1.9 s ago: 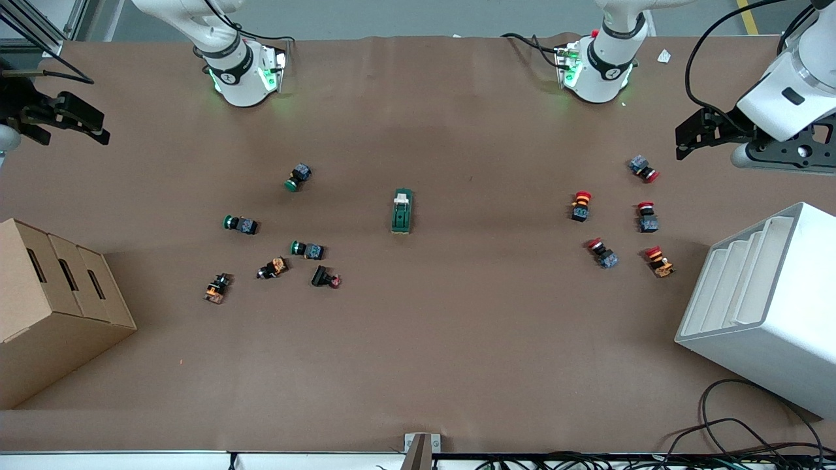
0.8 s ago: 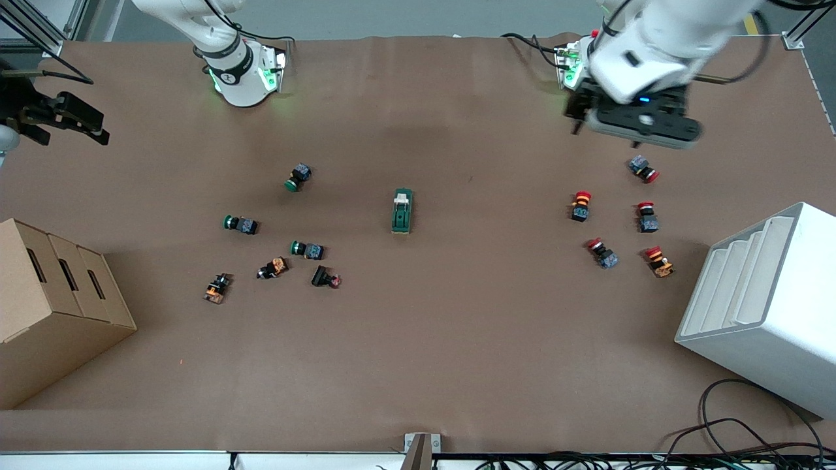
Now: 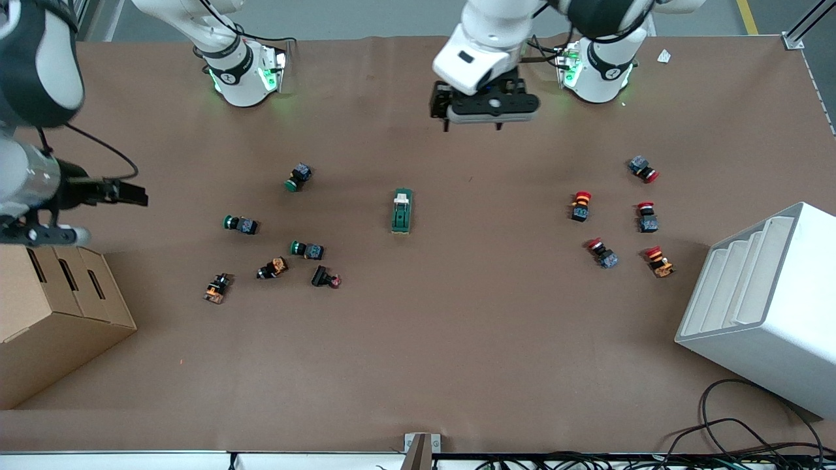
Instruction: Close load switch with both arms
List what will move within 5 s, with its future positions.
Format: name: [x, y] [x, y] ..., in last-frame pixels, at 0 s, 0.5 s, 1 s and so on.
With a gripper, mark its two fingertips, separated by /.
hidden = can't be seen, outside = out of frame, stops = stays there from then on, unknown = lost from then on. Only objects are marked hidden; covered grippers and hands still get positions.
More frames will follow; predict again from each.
robot's left gripper: [447, 128]/[495, 126] [400, 131]/[441, 129] [378, 156]/[413, 152] [374, 177]/[407, 177] [378, 181]/[410, 183] [384, 196]/[416, 199] stops
robot's right gripper: [96, 199]/[144, 199] [140, 210]/[183, 216] [260, 225]/[298, 237] [314, 221]/[345, 238] [356, 206]/[383, 227] [375, 201]/[401, 222] [396, 194]/[420, 214] [400, 190]/[423, 209] [404, 191]/[427, 211] [404, 192]/[427, 212] [401, 203]/[423, 225]

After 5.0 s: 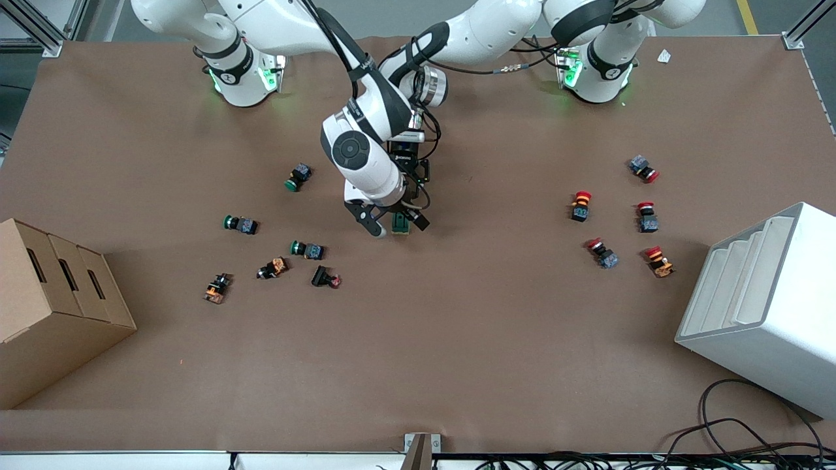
robot's left gripper: [384, 195]/[415, 198] [385, 195]/[416, 198] [384, 196]/[415, 199] [384, 197]/[415, 199] [384, 197]/[415, 199] [384, 197]/[415, 199] [386, 204]/[418, 206] [383, 199]/[417, 197] [391, 203]/[429, 203] [388, 197]/[429, 196] [383, 181]/[425, 179]
robot's right gripper: [401, 203]/[423, 224] [405, 216]/[427, 237] [402, 227]/[424, 250] [402, 229]/[424, 251] [400, 232]/[422, 253] [391, 242]/[414, 264] [318, 270]/[349, 286] [184, 264]/[224, 269] [99, 236]/[145, 236] [81, 233]/[131, 233] [61, 229]/[113, 230]

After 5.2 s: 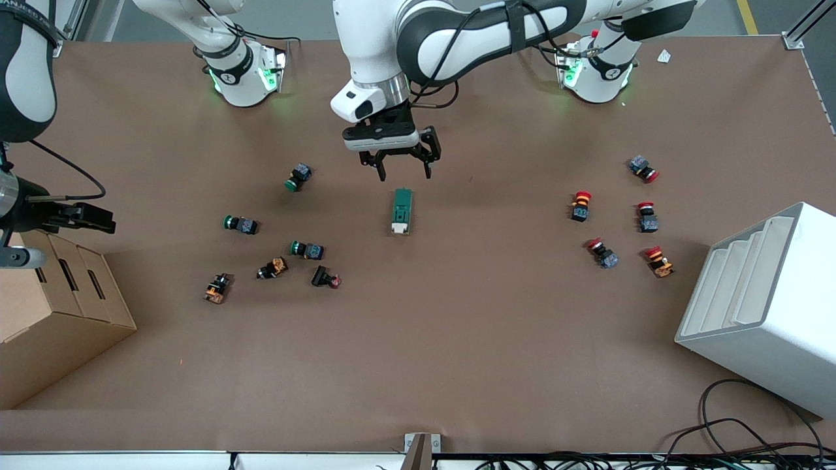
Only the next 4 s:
robot's left gripper: [385, 179]/[427, 177] [395, 179]/[440, 175] [468, 164]/[521, 163] [584, 168]/[644, 176] [657, 165]/[715, 171] [688, 154]/[745, 156] [708, 146]/[763, 147] [697, 142]/[752, 145] [705, 141]/[762, 144]
robot's right gripper: [59, 228]/[111, 228] [47, 220]/[102, 220] [32, 187]/[88, 187] [27, 165]/[85, 165] [29, 150]/[83, 150] [42, 149]/[95, 148] stops

